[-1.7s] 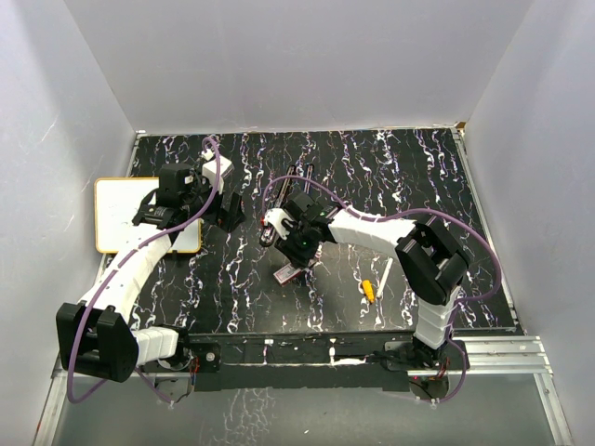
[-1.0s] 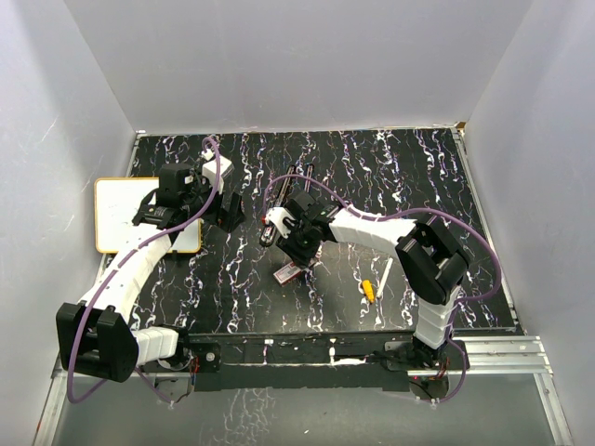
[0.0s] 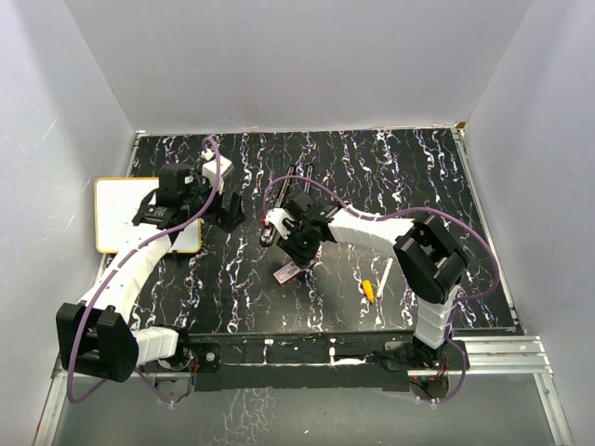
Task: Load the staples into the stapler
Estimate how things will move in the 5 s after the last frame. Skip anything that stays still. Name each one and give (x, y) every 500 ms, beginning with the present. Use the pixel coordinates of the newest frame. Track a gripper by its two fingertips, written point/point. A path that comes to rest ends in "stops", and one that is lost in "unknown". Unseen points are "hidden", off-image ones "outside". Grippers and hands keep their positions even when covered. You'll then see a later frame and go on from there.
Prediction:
robot's right gripper: (296, 265)/(299, 260) (295, 266)/(299, 260) (298, 266)/(301, 260) (302, 265)/(305, 259) (304, 262)/(307, 258) (307, 261)/(309, 256) (309, 259)/(311, 255) (310, 258)/(312, 254) (305, 263)/(309, 256) (299, 259)/(302, 252) (299, 261)/(302, 254)

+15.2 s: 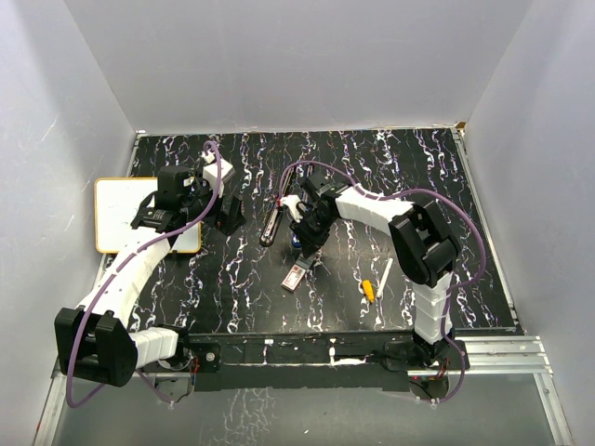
silver staple strip: (307, 261) (314, 251) (319, 258) (322, 263) hidden hidden hidden hidden (326, 260) (305, 216) (279, 187)
robot's left gripper: (222, 202)/(246, 220) (222, 202)/(246, 220) (223, 203)/(247, 220) (224, 203)/(247, 220) (224, 203)/(247, 220) (224, 204)/(247, 221) (224, 204)/(247, 221) (224, 204)/(247, 222) (221, 200)/(246, 216) (248, 172)/(265, 187) (257, 158)/(260, 169)
robot's right gripper: (305, 257)/(305, 255) (307, 247)/(307, 245) (323, 260)/(324, 258) (331, 264)/(331, 262) (330, 271)/(332, 266) (325, 274)/(331, 257) (331, 277)/(338, 262) (333, 273)/(335, 267) (334, 269)/(335, 265) (300, 206)/(302, 203) (279, 190)/(279, 187)

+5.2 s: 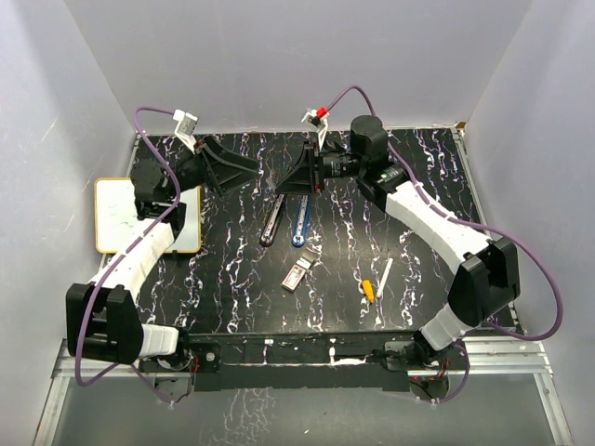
silver staple strip: (272, 186) (270, 181) (270, 179) (269, 178) (269, 178) (270, 186) (272, 194) (273, 202) (270, 213) (271, 217) hidden
robot's left gripper: (259, 163)/(260, 172) (265, 170)/(265, 175) (266, 170)/(265, 173) (266, 170)/(265, 172) (266, 171)/(266, 172) (266, 170)/(266, 171) (263, 171)/(265, 171) (269, 201)/(272, 202) (267, 217)/(271, 218) (270, 213)/(273, 213) (270, 213)/(273, 214)
robot's right gripper: (274, 189)/(275, 187) (271, 186)/(271, 184) (271, 185)/(271, 183) (270, 183)/(270, 182) (270, 183)/(270, 182) (270, 185)/(271, 181) (286, 186)/(291, 176) (332, 192)/(344, 183) (358, 193)/(372, 185) (359, 195)/(372, 187) (363, 193)/(377, 186)

